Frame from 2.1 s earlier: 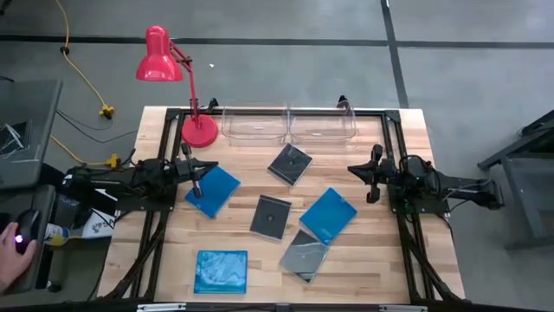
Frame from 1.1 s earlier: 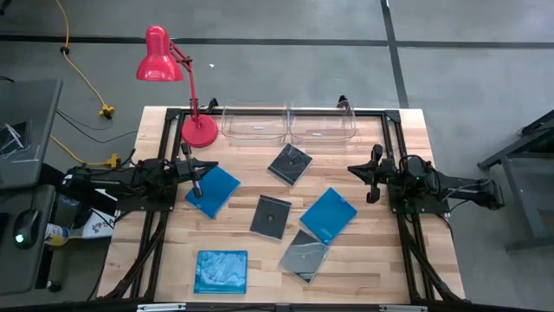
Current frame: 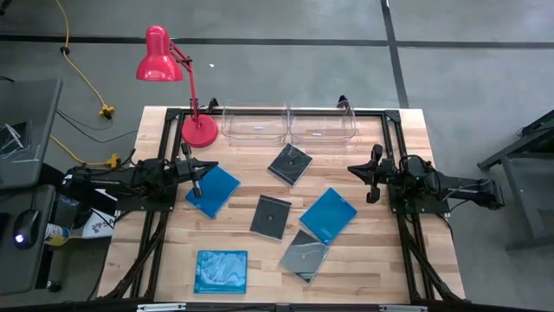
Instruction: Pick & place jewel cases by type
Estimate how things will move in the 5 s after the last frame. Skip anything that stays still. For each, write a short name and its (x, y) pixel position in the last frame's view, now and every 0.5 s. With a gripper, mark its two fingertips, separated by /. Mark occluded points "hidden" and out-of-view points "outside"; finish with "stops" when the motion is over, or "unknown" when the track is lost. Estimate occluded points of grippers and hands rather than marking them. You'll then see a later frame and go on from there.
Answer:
robot's left gripper: (218, 164)/(218, 165) (218, 164)/(218, 164) (218, 163)/(218, 163) (218, 162)/(218, 162) (209, 149)/(209, 150) (222, 148)/(225, 156) (249, 166)/(252, 171) (257, 169)/(262, 171) (260, 170)/(266, 171) (271, 169)/(277, 170) (265, 173)/(271, 174)
robot's right gripper: (348, 168)/(348, 168) (348, 168)/(348, 168) (348, 168)/(348, 168) (351, 164)/(351, 164) (358, 153)/(358, 153) (359, 138)/(359, 138) (356, 137)/(356, 137) (355, 155)/(355, 155) (333, 162)/(333, 162) (334, 161)/(334, 161) (325, 163)/(325, 163)

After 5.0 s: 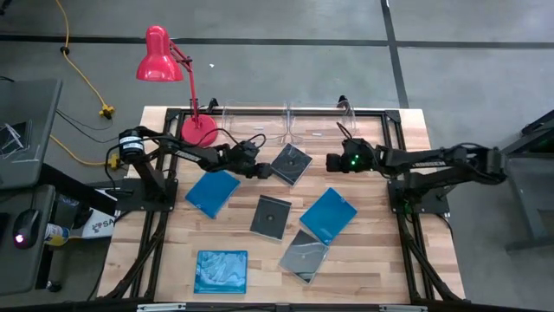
robot's left gripper: (265, 173)/(271, 174) (262, 170)/(269, 170) (261, 168)/(268, 168) (260, 165)/(267, 165) (264, 168)/(271, 168) (269, 169)/(276, 170) (270, 173)/(277, 176) (275, 187)/(280, 190) (275, 177)/(281, 179) (274, 173)/(280, 176) (285, 178)/(289, 181)
robot's right gripper: (325, 163)/(325, 163) (319, 161)/(323, 161) (313, 161)/(320, 162) (305, 159)/(312, 160) (308, 162)/(316, 163) (308, 163)/(316, 164) (306, 170)/(314, 170) stops

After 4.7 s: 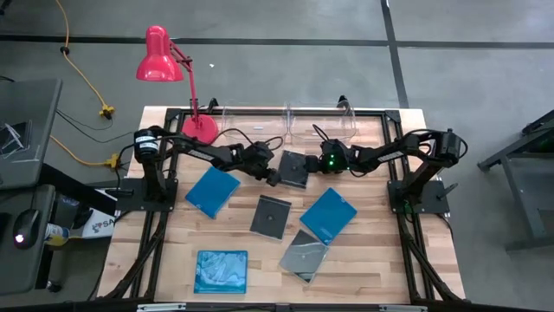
robot's left gripper: (276, 178)/(281, 181) (286, 178)/(290, 181) (292, 172)/(296, 174) (292, 172)/(296, 175) (291, 173)/(295, 176) (281, 177)/(286, 180) stops
robot's right gripper: (306, 171)/(314, 172) (306, 172)/(314, 172) (304, 172)/(312, 172) (304, 172)/(311, 172) (305, 172)/(311, 171) (306, 172)/(311, 171) (308, 172)/(309, 172) (307, 172)/(307, 172) (304, 166)/(304, 166) (304, 161)/(304, 161) (302, 162)/(302, 162)

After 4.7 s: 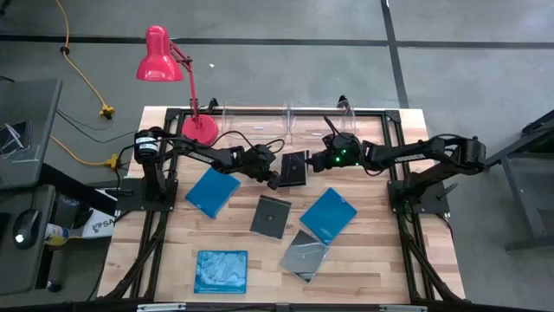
robot's right gripper: (304, 162)/(304, 162) (300, 163)/(300, 163) (305, 166)/(305, 166) (315, 171)/(315, 171) (315, 172)/(315, 172) (319, 174)/(319, 174) (315, 178)/(315, 178) (312, 179)/(312, 179) (308, 177)/(308, 177) (306, 170)/(306, 170) (303, 169)/(303, 169)

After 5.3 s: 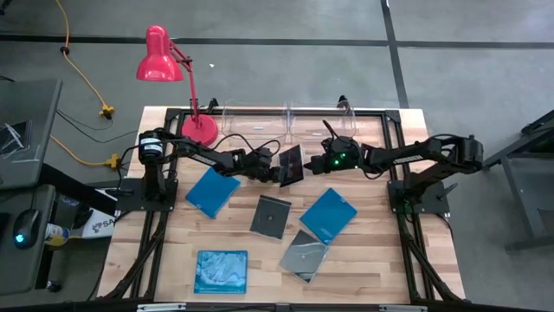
black CD jewel case: (291, 166) (292, 166) (292, 166) (291, 167) (290, 167) (291, 156) (301, 142) (313, 129) (325, 120) (355, 88) (345, 71)
robot's left gripper: (278, 182)/(284, 183) (278, 182)/(285, 183) (283, 180)/(289, 182) (283, 181)/(289, 184) (281, 179)/(286, 183) (280, 165)/(285, 171) (291, 146)/(293, 154) (291, 127)/(291, 135) (269, 105)/(265, 116) (253, 104)/(249, 117) (216, 101)/(215, 116)
robot's right gripper: (302, 168)/(302, 168) (300, 168)/(303, 167) (293, 173)/(296, 173) (293, 174)/(294, 174) (293, 175)/(294, 175) (294, 166)/(294, 166) (305, 151)/(305, 151) (320, 143)/(320, 143) (327, 130)/(327, 130) (355, 101)/(355, 101) (339, 86)/(339, 86)

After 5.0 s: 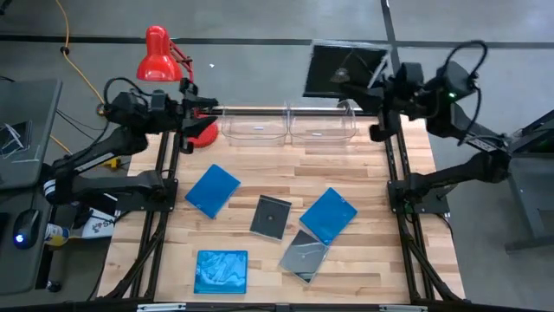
black CD jewel case: (345, 71) (359, 124) (372, 170) (362, 186) (291, 164) (269, 119) (311, 88) (307, 87) (295, 91) (315, 94) (319, 119)
robot's left gripper: (216, 101)/(215, 116) (175, 99)/(178, 114) (180, 105)/(182, 119) (181, 105)/(183, 119) (180, 102)/(183, 115) (180, 100)/(183, 112) (184, 98)/(187, 108) stops
robot's right gripper: (339, 86)/(339, 86) (318, 103)/(318, 103) (369, 175)/(368, 175) (360, 186)/(360, 186) (290, 164)/(290, 164) (269, 127)/(269, 127) (311, 107)/(311, 107) (303, 101)/(303, 101) (303, 97)/(303, 97) (325, 102)/(325, 102) (329, 122)/(329, 122)

